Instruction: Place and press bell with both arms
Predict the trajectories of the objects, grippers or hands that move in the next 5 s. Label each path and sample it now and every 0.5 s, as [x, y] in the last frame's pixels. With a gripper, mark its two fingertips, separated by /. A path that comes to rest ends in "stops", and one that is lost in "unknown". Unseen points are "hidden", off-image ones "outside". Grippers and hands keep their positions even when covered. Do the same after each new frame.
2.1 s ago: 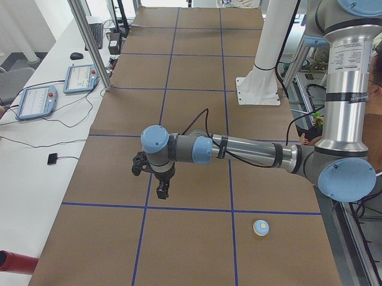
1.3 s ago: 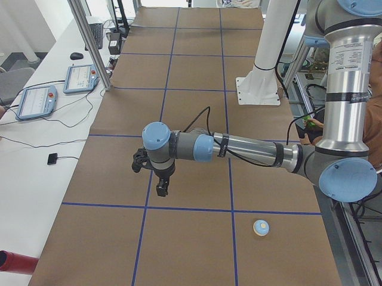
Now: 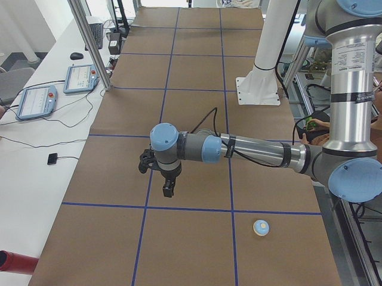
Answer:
robot's left gripper: [171, 194]/[176, 174] [185, 204]/[190, 184] [216, 221]/[216, 200] [232, 221]/[231, 201] [248, 237]/[248, 216] [249, 237]/[248, 216] [249, 235]/[248, 215] [254, 237]/[252, 217] [260, 235]/[258, 215] stops
robot's right gripper: [190, 9]/[189, 5] [190, 10]/[189, 5] [190, 12]/[187, 7] [190, 14]/[187, 10] stops

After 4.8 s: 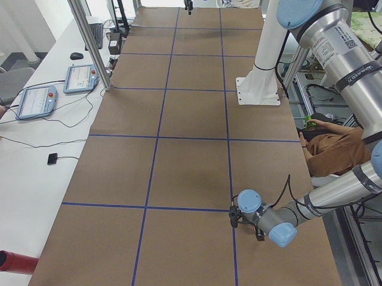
small blue and white bell: [261, 228] [261, 228] [261, 228] [261, 228] hidden hidden hidden hidden hidden hidden [183, 98]
robot's left gripper: [261, 235]/[259, 215] [262, 236]/[260, 216] [263, 237]/[260, 218] [264, 235]/[261, 221] [268, 228]/[265, 213] [268, 217]/[265, 203] [255, 208]/[254, 194] [239, 195]/[239, 181] [216, 176]/[216, 163] [194, 145]/[194, 134] [182, 108]/[182, 99]

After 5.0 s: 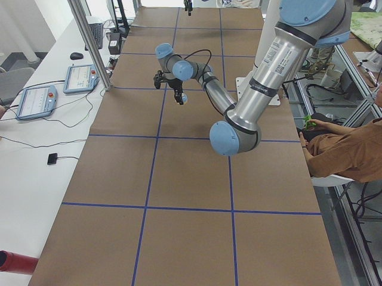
small blue and white bell: [183, 98] [182, 93] [181, 87] [182, 86] [182, 87] [181, 88] [181, 88] hidden hidden hidden hidden
robot's left gripper: [182, 105]/[182, 97] [179, 87]/[179, 81] [180, 90]/[181, 84] [182, 91]/[182, 85] [183, 91]/[183, 85] [183, 91]/[183, 84] [177, 86]/[177, 77] [170, 96]/[170, 85] [171, 117]/[173, 104] [172, 121]/[175, 108] [172, 122]/[175, 109]
robot's right gripper: [190, 18]/[187, 13] [190, 18]/[187, 13] [190, 18]/[187, 13] [190, 18]/[187, 14] [190, 18]/[187, 14] [190, 18]/[187, 14] [186, 21]/[183, 17] [176, 39]/[177, 34] [186, 66]/[187, 63] [188, 78]/[188, 78] [185, 84]/[185, 84]

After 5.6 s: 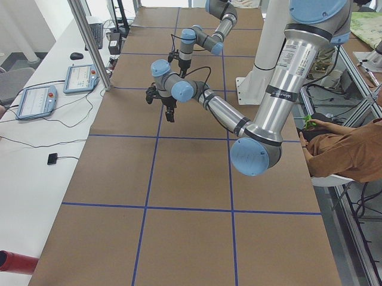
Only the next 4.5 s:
robot's left gripper: [172, 122]/[175, 109] [172, 122]/[175, 109] [172, 122]/[175, 108] [172, 122]/[174, 109] [167, 143]/[172, 129] [161, 183]/[170, 166] [161, 208]/[170, 187] stops
robot's right gripper: [181, 83]/[181, 83] [180, 85]/[180, 85] [181, 85]/[181, 85] [178, 70]/[178, 70] [178, 41]/[178, 41] [182, 18]/[182, 16] [187, 11]/[185, 7] stops

